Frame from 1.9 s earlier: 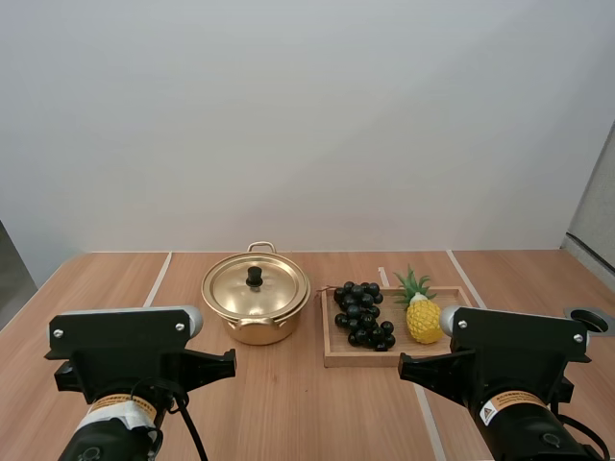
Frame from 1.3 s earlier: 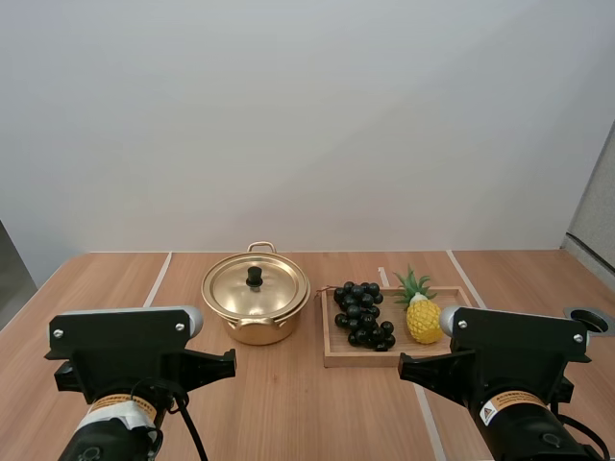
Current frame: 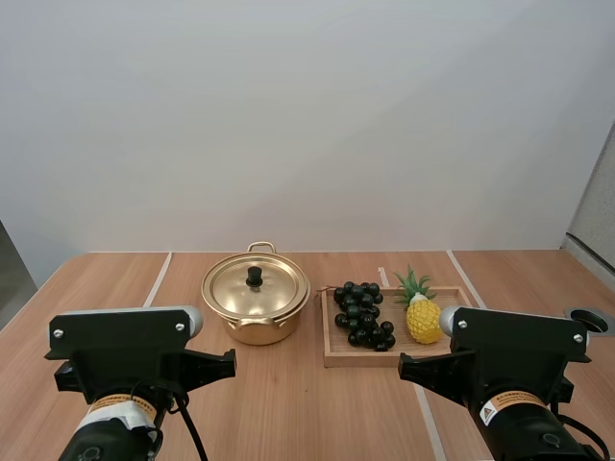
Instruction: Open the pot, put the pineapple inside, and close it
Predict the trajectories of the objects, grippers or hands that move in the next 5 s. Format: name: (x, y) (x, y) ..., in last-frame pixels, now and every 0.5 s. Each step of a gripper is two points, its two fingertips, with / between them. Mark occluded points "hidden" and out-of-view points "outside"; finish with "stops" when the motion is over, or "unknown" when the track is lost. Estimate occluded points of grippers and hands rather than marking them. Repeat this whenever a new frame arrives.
robot's left gripper: (170, 327)/(170, 327) (170, 327)/(170, 327) (171, 327)/(171, 327) (164, 328)/(173, 327) (138, 329)/(200, 324) (137, 329)/(200, 324) (137, 329)/(200, 324) (137, 329)/(200, 324) (133, 328)/(196, 325) (128, 285)/(194, 297) (46, 108)/(152, 126)
robot's right gripper: (462, 343)/(462, 343) (461, 343)/(461, 343) (459, 343)/(459, 343) (459, 343)/(459, 343) (459, 343)/(459, 343) (459, 343)/(459, 343) (460, 345)/(460, 345) (460, 345)/(460, 345) (432, 340)/(491, 349) (465, 321)/(525, 298) (573, 94)/outside

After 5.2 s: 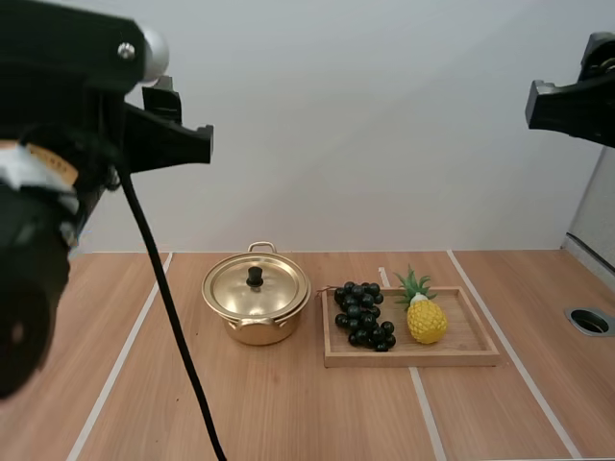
gold pot lid with black knob: (254, 286) (254, 286) (254, 286) (254, 286) (254, 286) (254, 286) (254, 285) (254, 271) (256, 230) hidden hidden
robot's left gripper: (70, 70)/(163, 84) (226, 201)/(269, 223) (232, 214)/(269, 236) (242, 254)/(272, 272) (240, 253)/(268, 272) (243, 261)/(269, 281) (244, 267)/(270, 287) (257, 267)/(266, 274) (256, 187)/(268, 194) outside outside
robot's right gripper: (590, 43)/outside (506, 163)/(596, 154) (494, 171)/(579, 165) (492, 183)/(577, 178) (488, 183)/(572, 182) (491, 184)/(576, 184) (488, 184)/(573, 183) (488, 185)/(573, 183) (487, 185)/(571, 182) (488, 178)/(572, 174) (455, 201)/(519, 202)

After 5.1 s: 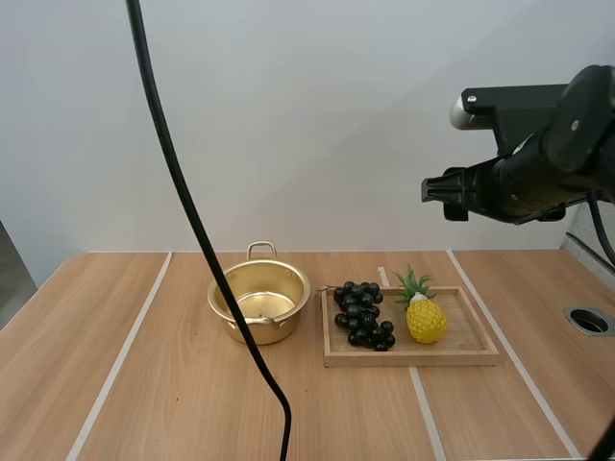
yellow toy pineapple: (422, 310) (422, 310) (422, 310) (422, 310) (423, 310) (423, 305) (428, 201) (465, 72) (463, 4) (350, 25) (247, 144)
robot's right gripper: (449, 206)/(510, 207) (413, 261)/(461, 264) (408, 289)/(452, 292) (405, 309)/(448, 311) (404, 326)/(445, 327) (405, 318)/(441, 320) (403, 224)/(439, 226) (447, 61)/(495, 68) outside (308, 19)/(354, 21) (215, 174)/(248, 167)

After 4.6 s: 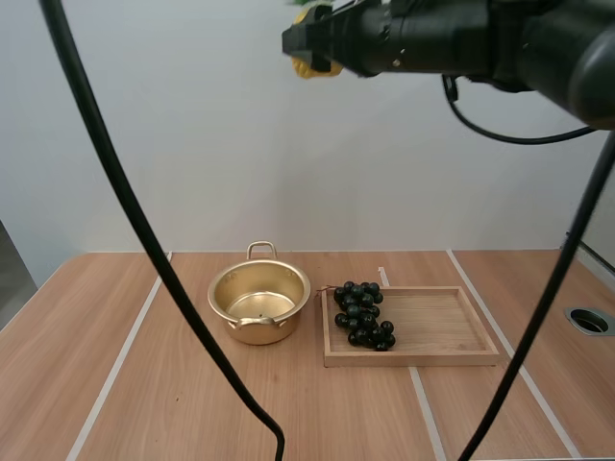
yellow toy pineapple: (314, 34) (230, 172) (261, 250) (272, 285) (269, 290) (265, 296) (263, 299) stops
robot's left gripper: outside outside outside outside outside outside outside outside outside outside (230, 61)/(248, 69)
robot's right gripper: (286, 42)/(328, 44) (214, 199)/(245, 189) (235, 255)/(263, 241) (260, 306)/(284, 290) (258, 317)/(283, 302) (258, 318)/(282, 303) (259, 295)/(286, 275) (264, 174)/(299, 154) outside outside outside

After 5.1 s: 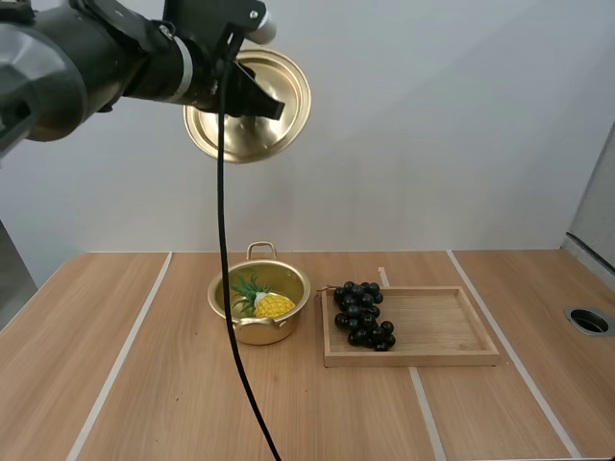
gold pot lid with black knob: (247, 106) (263, 192) (261, 247) (256, 265) (256, 272) (258, 283) stops
robot's left gripper: (243, 87)/(260, 95) (269, 198)/(281, 203) (261, 236)/(273, 240) (251, 255)/(263, 260) (257, 259)/(269, 264) (258, 269)/(270, 274) (257, 274)/(268, 279) (253, 276)/(276, 287) (236, 144)/(274, 162) outside (40, 31)/(153, 48)
robot's right gripper: outside outside outside outside outside outside outside outside outside outside (436, 124)/(505, 119)

